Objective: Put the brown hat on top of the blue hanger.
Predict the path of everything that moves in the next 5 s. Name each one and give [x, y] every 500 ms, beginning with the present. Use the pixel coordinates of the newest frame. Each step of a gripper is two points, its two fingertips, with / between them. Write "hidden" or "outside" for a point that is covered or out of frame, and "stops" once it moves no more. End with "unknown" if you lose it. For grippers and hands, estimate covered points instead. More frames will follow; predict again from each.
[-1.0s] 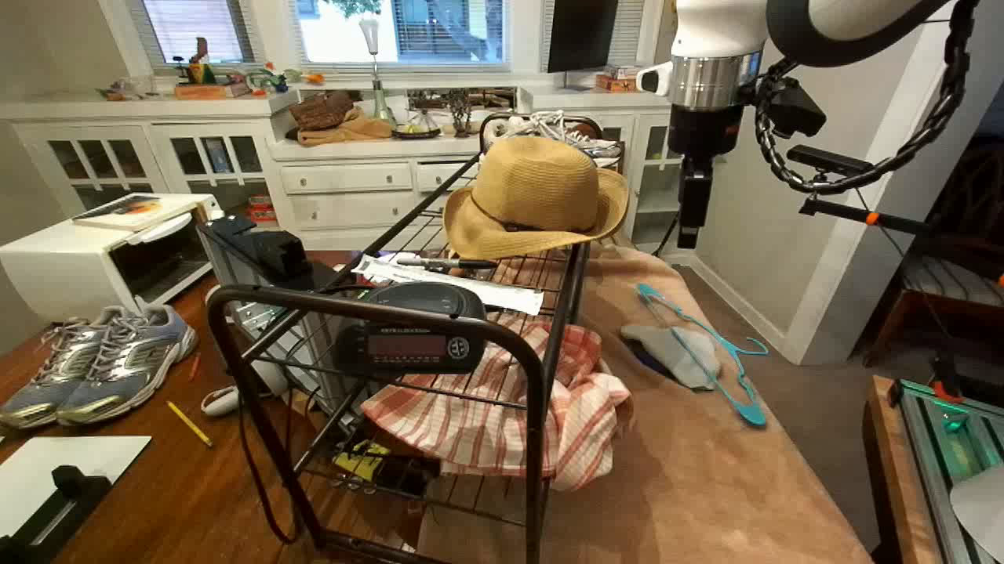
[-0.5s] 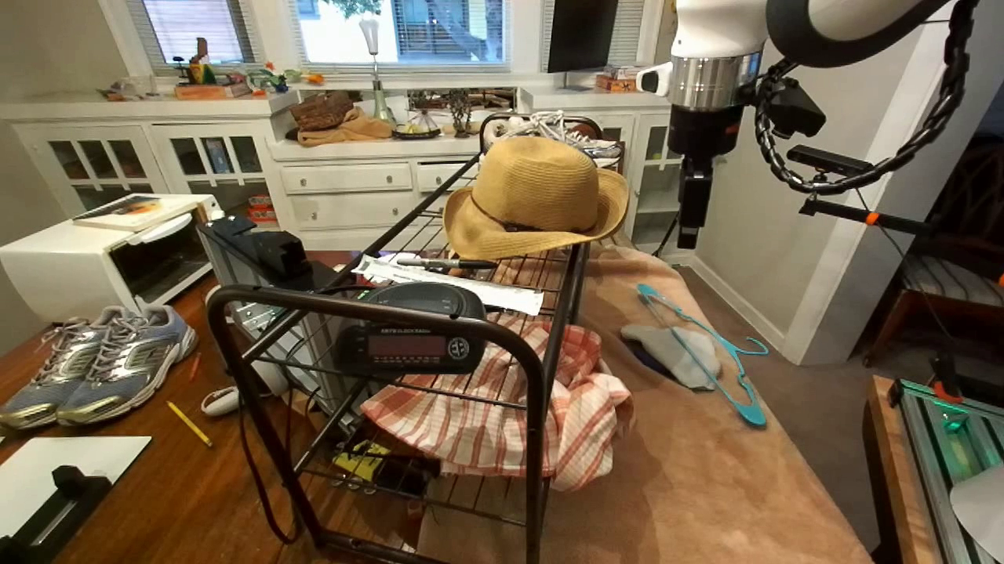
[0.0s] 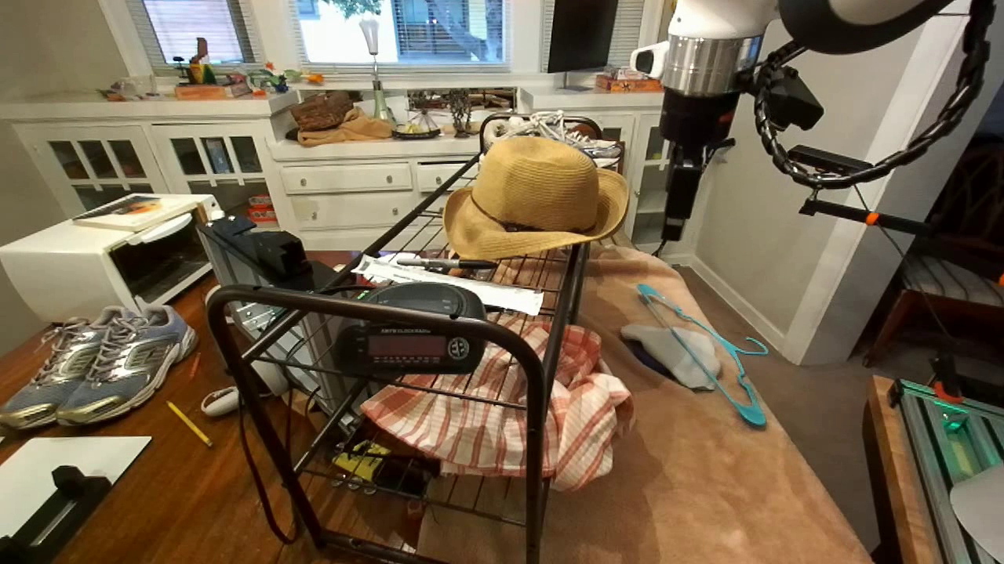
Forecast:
brown straw hat: [537, 199] [537, 199] [537, 199] [537, 199] [537, 199] [535, 198] [556, 167] [590, 123] [632, 105] [675, 117] [702, 139]
gripper: [674, 205]/[672, 238] [620, 173]/[612, 210] [561, 154]/[548, 198] [541, 142]/[526, 190] [531, 152]/[521, 179] [527, 165]/[525, 168] [542, 134]/[540, 137] [594, 67]/[591, 71] [639, 43]/[636, 45] [694, 56]/[690, 59] [718, 103]/[715, 105]

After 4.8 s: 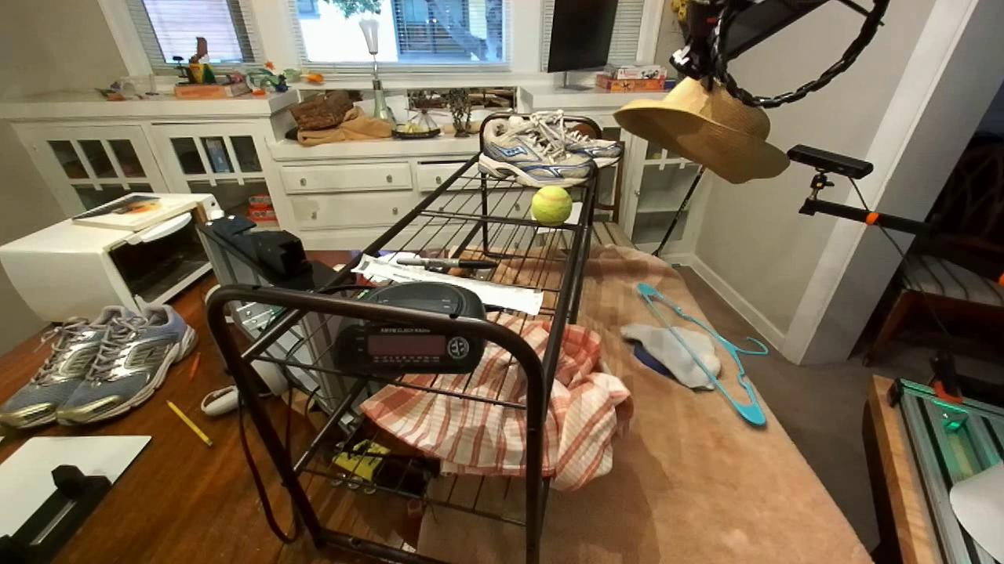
brown straw hat: [701, 130] [704, 152] [707, 174] [709, 197] [712, 236] [714, 276] [715, 307] [716, 324] [716, 337] [708, 343] [696, 349]
gripper: [712, 81]/[708, 83] [721, 133]/[717, 136] [710, 151]/[707, 153] [707, 154]/[704, 156] [694, 208]/[692, 210] [706, 240]/[703, 242] [710, 272]/[708, 274] [711, 291]/[709, 293] [712, 309]/[710, 311] [700, 317]/[699, 319] [684, 323]/[682, 326]

